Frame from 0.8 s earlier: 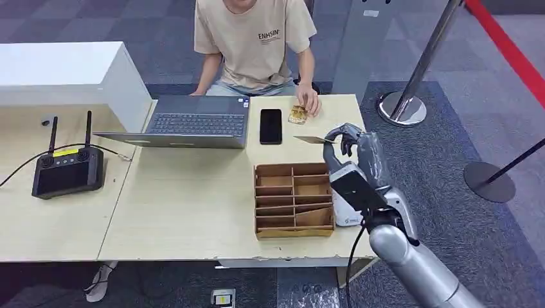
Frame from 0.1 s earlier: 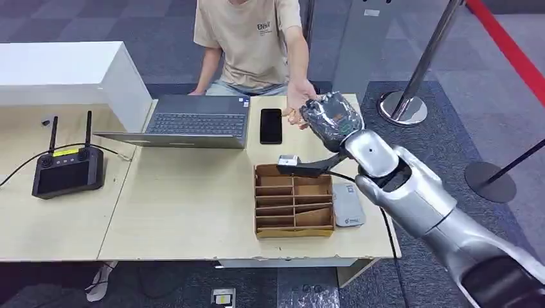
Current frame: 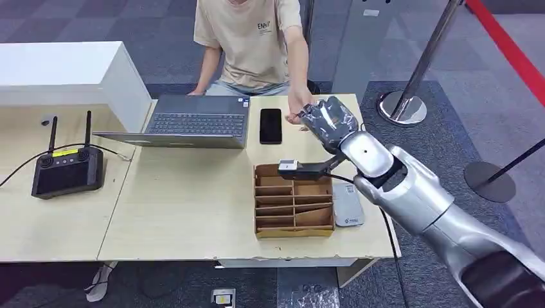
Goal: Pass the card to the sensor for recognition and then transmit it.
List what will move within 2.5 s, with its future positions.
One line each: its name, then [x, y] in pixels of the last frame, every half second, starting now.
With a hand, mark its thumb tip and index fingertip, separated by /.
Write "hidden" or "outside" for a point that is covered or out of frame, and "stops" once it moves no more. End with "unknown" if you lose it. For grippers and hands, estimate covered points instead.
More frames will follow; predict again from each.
small tan card: [295, 117] [303, 114] [307, 112] [299, 114] stops
robot hand: [306, 122]/[300, 115] [318, 136]/[314, 105] [333, 148]/[335, 96] [374, 169]/[391, 105] [417, 214]/[437, 153] [418, 243]/[445, 189]
human hand on the right: [294, 117]/[289, 120] [307, 114]/[301, 119] [312, 111]/[310, 117] [295, 111]/[305, 118] [295, 112]/[302, 117] [295, 107]/[300, 114]
human hand on the left: [200, 97]/[191, 100] [200, 97]/[191, 100] [200, 97]/[191, 100] [200, 97]/[191, 101] [201, 91]/[193, 95] [200, 82]/[194, 85]

